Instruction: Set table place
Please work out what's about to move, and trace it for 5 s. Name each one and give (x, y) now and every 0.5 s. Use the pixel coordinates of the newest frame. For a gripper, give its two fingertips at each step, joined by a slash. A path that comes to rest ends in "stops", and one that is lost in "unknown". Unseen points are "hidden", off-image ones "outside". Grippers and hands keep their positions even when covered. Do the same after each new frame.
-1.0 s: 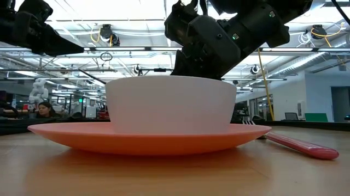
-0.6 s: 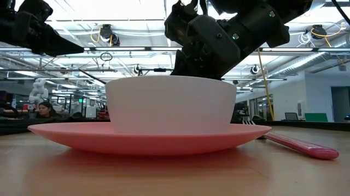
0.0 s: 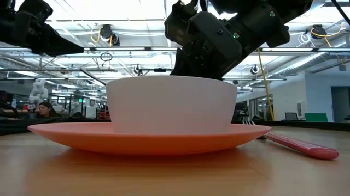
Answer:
robot's left gripper: (85, 53)/(85, 52) (85, 53)/(85, 52) (86, 50)/(86, 50) (86, 38)/(86, 38) (83, 23)/(83, 23) (87, 26)/(86, 26) (92, 37)/(92, 36) (96, 44)/(95, 43) (95, 43)/(94, 42) (94, 48)/(93, 48) (93, 51)/(93, 51)
robot's right gripper: (147, 107)/(148, 107) (141, 97)/(142, 98) (153, 67)/(153, 67) (206, 47)/(206, 47) (248, 38)/(248, 38) (262, 45)/(262, 45) (257, 59)/(257, 59) (257, 47)/(257, 47) (262, 48)/(262, 48) (268, 50)/(268, 50) (272, 54)/(272, 54)

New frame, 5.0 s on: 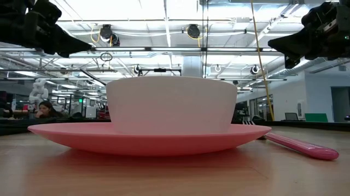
robot's left gripper: (93, 51)/(93, 51) (91, 60)/(91, 59) stops

